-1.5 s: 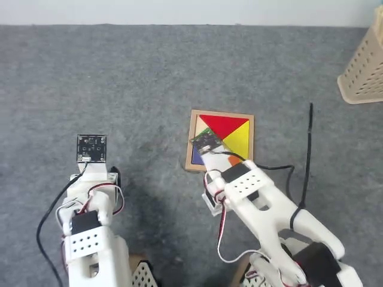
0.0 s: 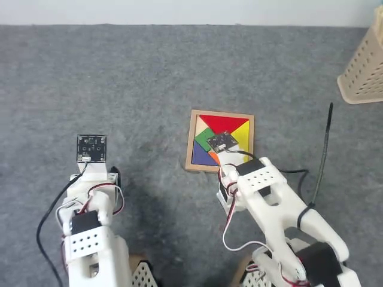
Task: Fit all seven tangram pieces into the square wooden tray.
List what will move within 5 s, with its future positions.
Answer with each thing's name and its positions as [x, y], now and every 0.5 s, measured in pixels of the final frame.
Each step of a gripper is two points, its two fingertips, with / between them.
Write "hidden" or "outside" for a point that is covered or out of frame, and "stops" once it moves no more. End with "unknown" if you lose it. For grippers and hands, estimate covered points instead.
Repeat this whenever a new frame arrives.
light blue triangle piece: hidden hidden hidden hidden hidden hidden hidden [211, 127] [201, 128] [198, 132] [205, 127]
right gripper: [245, 185]/[233, 191] [245, 185]/[233, 191] [238, 188]/[228, 194] [239, 189]/[230, 193] [243, 180]/[235, 184] [248, 170]/[240, 173] [236, 148]/[227, 150] [215, 124]/[206, 127] [205, 125]/[197, 128] [202, 129]/[194, 132] [208, 124]/[200, 127]

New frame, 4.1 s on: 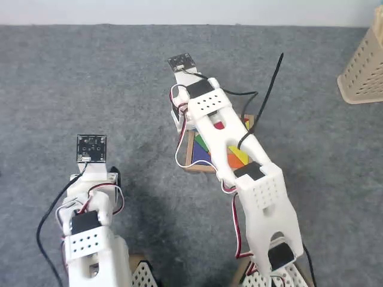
light blue triangle piece: [199, 128] [197, 133] [206, 126] [208, 131] [209, 136] [209, 138] [209, 138] [208, 137] stops
right gripper: [203, 125]/[195, 129] [202, 130]/[193, 133] [210, 122]/[202, 126] [213, 124]/[206, 130] [217, 126]/[211, 134] [231, 120]/[224, 126] [231, 129]/[225, 133] [224, 142]/[220, 145] [224, 130]/[220, 133] [225, 121]/[221, 124] [223, 126]/[218, 129]

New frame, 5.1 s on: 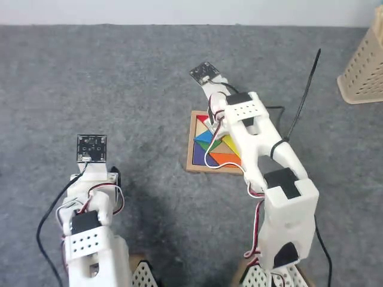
light blue triangle piece: [205, 137] hidden hidden hidden hidden [200, 128] stops
right gripper: [222, 128]/[218, 131] [219, 131]/[214, 134] [215, 134]/[211, 137] [213, 134]/[209, 138] [218, 128]/[214, 131] [223, 122]/[218, 125] [238, 133]/[234, 136] [263, 149]/[258, 151] [271, 169]/[266, 170] [279, 189]/[275, 189] [286, 205]/[281, 204]

